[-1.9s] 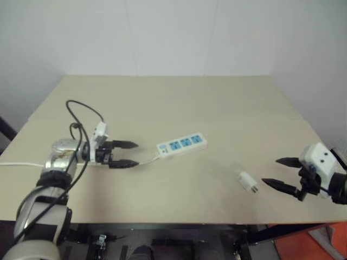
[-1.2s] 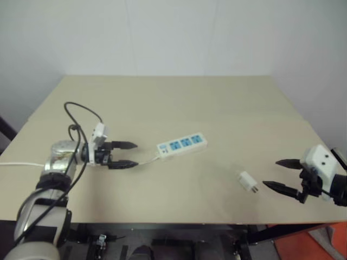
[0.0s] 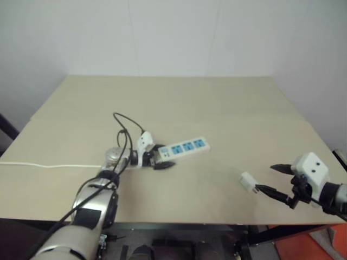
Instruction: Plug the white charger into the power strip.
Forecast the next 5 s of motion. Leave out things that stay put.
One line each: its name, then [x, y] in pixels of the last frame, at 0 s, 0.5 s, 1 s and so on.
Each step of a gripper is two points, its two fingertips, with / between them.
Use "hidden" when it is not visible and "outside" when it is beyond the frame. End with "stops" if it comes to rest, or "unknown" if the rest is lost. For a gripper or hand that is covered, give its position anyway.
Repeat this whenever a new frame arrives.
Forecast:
white power strip with blue sockets: [184, 149] [183, 157] [183, 163] [183, 163] [183, 163] [185, 165] [190, 165] [191, 165] [191, 165] [191, 165] [191, 170]
white charger: [248, 181] [248, 181] [248, 181] [248, 181] [248, 181] [248, 181] [252, 184] [253, 184] [253, 184] [255, 184] [228, 145]
left gripper: [176, 164]/[168, 146] [172, 167]/[165, 151] [170, 173]/[168, 154] [166, 176]/[163, 156] [169, 174]/[165, 156] [172, 174]/[168, 157] [176, 174]/[173, 157] [177, 174]/[174, 157] [178, 174]/[174, 157] [178, 174]/[174, 157] [176, 178]/[174, 159]
right gripper: [254, 186]/[270, 167] [254, 184]/[269, 166] [248, 182]/[263, 165] [249, 182]/[264, 165] [250, 178]/[265, 161] [249, 170]/[263, 151] [234, 176]/[245, 165] [235, 180]/[245, 170] [239, 184]/[248, 173] [244, 181]/[249, 174] [219, 144]/[226, 136]

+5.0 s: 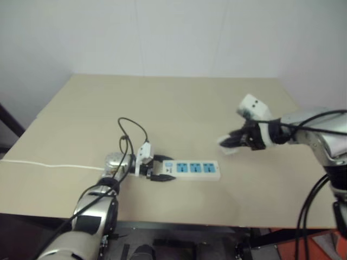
white power strip with blue sockets: [191, 170] [190, 171] [188, 172] [188, 172] [188, 172] [186, 173] stops
white charger: [228, 145] [198, 150] [175, 158] [178, 160] [179, 161] [176, 163] stops
left gripper: [176, 178]/[174, 159] [174, 179]/[171, 160] [172, 180]/[169, 160] [172, 180]/[171, 161] [172, 180]/[171, 161] [171, 180]/[168, 162] [169, 181]/[167, 163] [169, 182]/[167, 163] [169, 185]/[168, 164] [147, 171]/[148, 149] [138, 176]/[140, 154]
right gripper: [219, 144]/[226, 136] [192, 149]/[198, 141] [171, 156]/[177, 148] [174, 158]/[179, 150] [176, 160]/[179, 152] [173, 163]/[176, 154] [172, 164]/[175, 155] [172, 167]/[176, 152] [174, 169]/[178, 151] [209, 168]/[213, 147] [237, 176]/[240, 153]

